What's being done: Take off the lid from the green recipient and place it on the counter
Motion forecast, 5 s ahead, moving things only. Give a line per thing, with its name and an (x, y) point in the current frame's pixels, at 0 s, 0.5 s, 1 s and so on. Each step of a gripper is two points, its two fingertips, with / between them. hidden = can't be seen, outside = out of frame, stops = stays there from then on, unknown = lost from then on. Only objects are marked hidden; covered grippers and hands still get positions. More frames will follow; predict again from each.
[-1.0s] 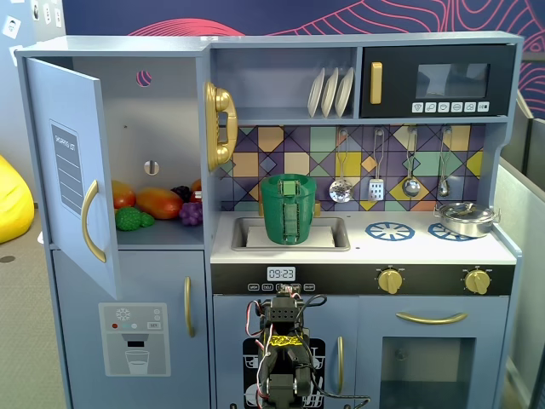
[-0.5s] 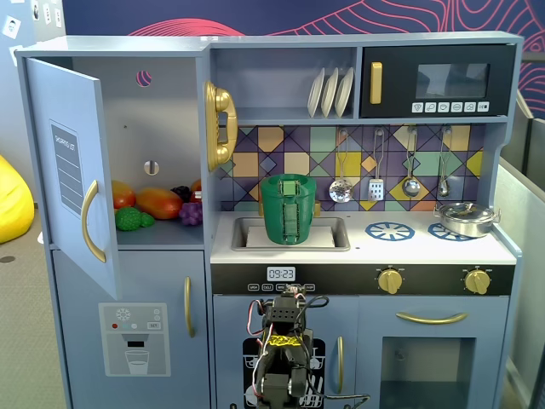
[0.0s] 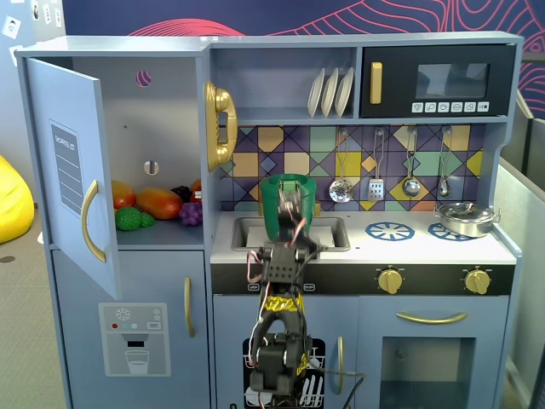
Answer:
green round lid: (289, 185) (289, 185) (289, 185) (289, 180) (289, 174) (314, 171) (376, 198) (385, 228) (384, 239) stops
black robot gripper: (286, 210)/(296, 210) (280, 193)/(302, 193) (282, 188)/(301, 188) (282, 182)/(299, 182) (281, 176)/(297, 176) (302, 174)/(317, 175) (359, 199)/(373, 203) (367, 229)/(381, 232) (358, 239)/(373, 242) (336, 237)/(353, 241) (319, 249)/(333, 252)

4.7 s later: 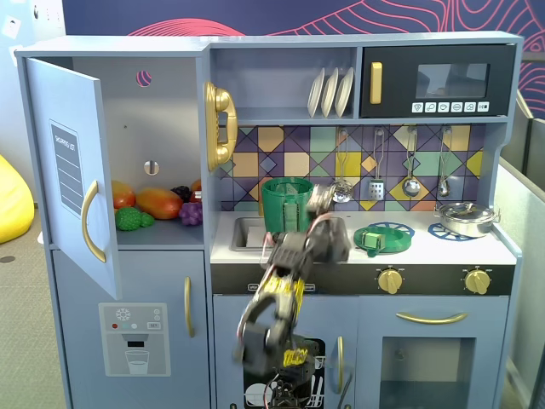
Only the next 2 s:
black robot gripper: (328, 236)/(345, 240) (313, 257)/(326, 260) (298, 279)/(307, 280) (286, 296)/(291, 296) (287, 297)/(292, 297)

